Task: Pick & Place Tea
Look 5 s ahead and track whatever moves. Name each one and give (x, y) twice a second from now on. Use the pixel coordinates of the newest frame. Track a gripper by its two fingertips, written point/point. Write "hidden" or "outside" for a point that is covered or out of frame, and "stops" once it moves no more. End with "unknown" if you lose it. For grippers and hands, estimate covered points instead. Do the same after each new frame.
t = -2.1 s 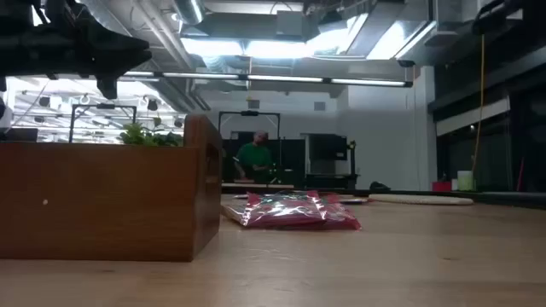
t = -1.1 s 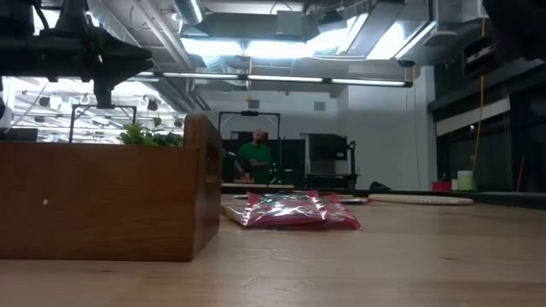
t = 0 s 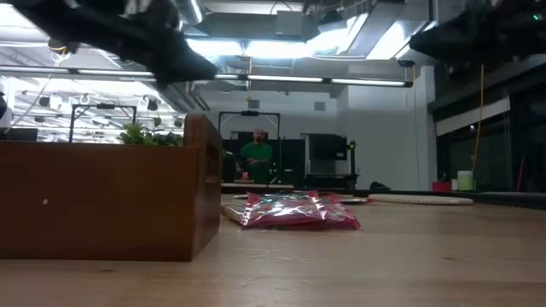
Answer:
yellow mango tea packet: (321, 200) (321, 200) (321, 200) (323, 196) (325, 193) (328, 193) (329, 193) (331, 195) (332, 198) (334, 200) (328, 192)
robot's left gripper: (218, 77)/(220, 73) (261, 120)/(262, 118) (287, 163)/(288, 164) (284, 188)/(286, 189) (281, 210)/(282, 211) (284, 210)/(284, 210) (290, 205)/(290, 205) (291, 204)/(291, 204) (297, 198)/(297, 198) (299, 195)/(300, 195) (299, 193)/(300, 193)
robot's right gripper: (409, 40)/(407, 43) (366, 77)/(365, 78) (351, 133)/(353, 135) (350, 159)/(352, 161) (345, 156)/(347, 158) (342, 152)/(350, 161) (336, 175)/(347, 185) (329, 177)/(337, 185) (331, 179)/(335, 183) (336, 204)/(337, 205) (335, 206)/(335, 207)

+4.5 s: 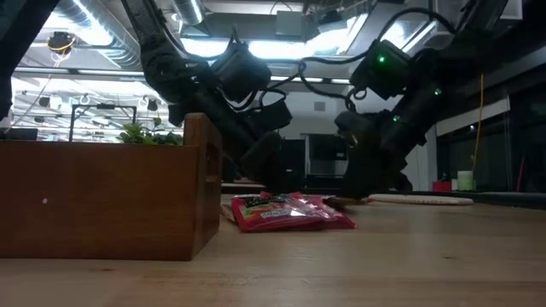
yellow mango tea packet: (334, 200) (328, 192) (323, 183) (320, 172) (318, 151) (302, 134) (303, 137) (287, 143) (292, 110) (304, 66) (305, 57)
robot's left gripper: (299, 195)/(300, 195) (299, 193)/(300, 193) (285, 169)/(288, 168) (293, 150)/(299, 135) (289, 146)/(297, 128) (300, 132)/(304, 116) (299, 131)/(299, 129) (274, 146)/(274, 146) (273, 114)/(272, 114) (291, 61)/(291, 62) (292, 61)/(292, 62)
robot's right gripper: (336, 204)/(337, 205) (335, 206)/(335, 207) (334, 185)/(334, 185) (344, 172)/(344, 172) (338, 143)/(338, 143) (317, 132)/(317, 132) (323, 140)/(323, 140) (327, 122)/(330, 127) (322, 84)/(322, 106) (322, 59)/(318, 87) (323, 62)/(322, 65)

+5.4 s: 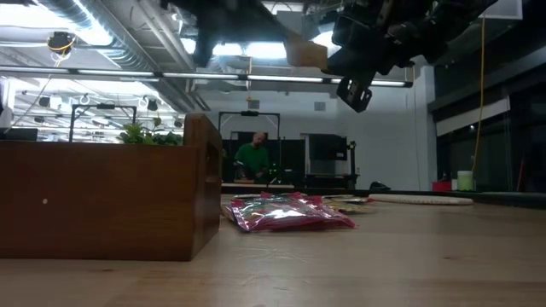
yellow mango tea packet: (305, 51) (295, 83) (282, 73) (280, 61) (279, 58) (276, 63) (226, 37) (143, 3) (157, 96) (161, 109) (159, 112)
robot's left gripper: (282, 30)/(282, 36) (248, 76)/(252, 62) (256, 71)/(261, 53) (261, 62)/(263, 50) (262, 56)/(262, 56) (260, 58)/(260, 58) (217, 50)/(217, 49) outside (134, 88)/(133, 87) (137, 96)/(137, 95) (133, 95)/(133, 94)
robot's right gripper: (326, 68)/(325, 69) (315, 91)/(315, 91) (303, 80)/(303, 81) (297, 67)/(297, 67) (297, 66)/(297, 67) (304, 78)/(303, 82) (341, 74)/(334, 98) (341, 80)/(337, 101) (339, 82)/(338, 102) stops

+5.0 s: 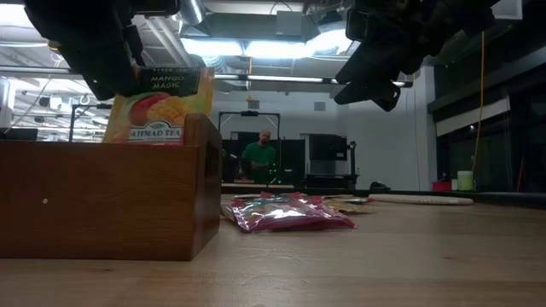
yellow mango tea packet: (159, 112) (149, 111) (146, 142) (150, 165) stops
robot's left gripper: (133, 95)/(133, 94) (120, 90)/(120, 90) (124, 128)/(118, 119) (161, 17)/outside (227, 83)/(227, 78) (260, 131)/(262, 130) (286, 176)/(287, 176) (291, 202)/(291, 202) (283, 214)/(283, 214) stops
robot's right gripper: (338, 84)/(337, 103) (338, 84)/(337, 103) (335, 85)/(335, 103) (333, 96)/(333, 111) (323, 161)/(329, 164) (324, 178)/(331, 179) (344, 192)/(353, 193) (344, 192)/(354, 194) (330, 183)/(341, 188) (327, 183)/(338, 190) (317, 193)/(326, 199)

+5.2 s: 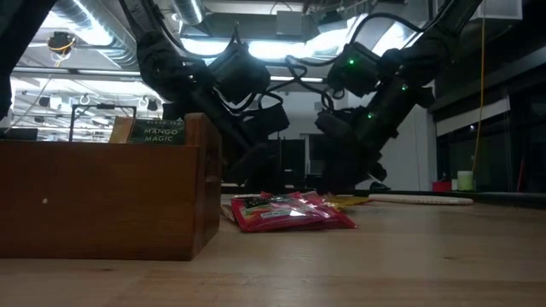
red tea packet: (298, 200) (301, 195) (284, 178) (271, 153) (254, 127) (247, 117) (244, 111) (241, 110) (237, 85) (234, 44) (240, 29)
robot's left gripper: (285, 213)/(285, 213) (273, 201)/(274, 202) (239, 146)/(239, 146) (219, 125)/(222, 119) (221, 118)/(227, 104) (223, 107)/(227, 96) (223, 108)/(226, 98) (224, 102)/(224, 102) (209, 94)/(209, 94) (210, 39)/(210, 40) (213, 27)/(213, 27)
robot's right gripper: (317, 193)/(322, 196) (311, 188)/(312, 188) (294, 169)/(295, 169) (281, 143)/(281, 142) (265, 118)/(265, 117) (257, 111)/(257, 111) (255, 105)/(255, 105) (253, 104)/(254, 105) (267, 106)/(264, 123) (289, 39)/(276, 80) (296, 13)/(282, 57)

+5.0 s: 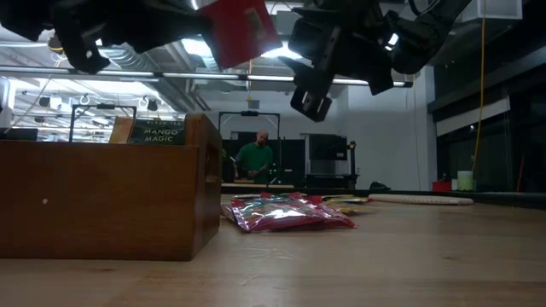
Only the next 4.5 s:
red tea packet: (240, 29) (254, 30) (261, 34) (261, 40) (261, 40) (261, 41) (258, 51) (253, 67) (248, 84) (246, 89)
robot's left gripper: (213, 27)/(213, 27) (236, 29)/(236, 29) (238, 31)/(238, 31) (241, 43)/(240, 43) (242, 47)/(241, 48) (241, 52)/(241, 44) (225, 70)/(229, 44) (224, 102)/(233, 74) (218, 109)/(226, 84) (227, 88)/(228, 87)
robot's right gripper: (296, 13)/(282, 57) (294, 21)/(284, 65) (295, 27)/(286, 66) (291, 44)/(290, 49) (290, 47)/(290, 48) (291, 47)/(291, 48) (289, 96)/(289, 97) (271, 111)/(271, 112) (264, 97)/(264, 98) (264, 97)/(264, 98)

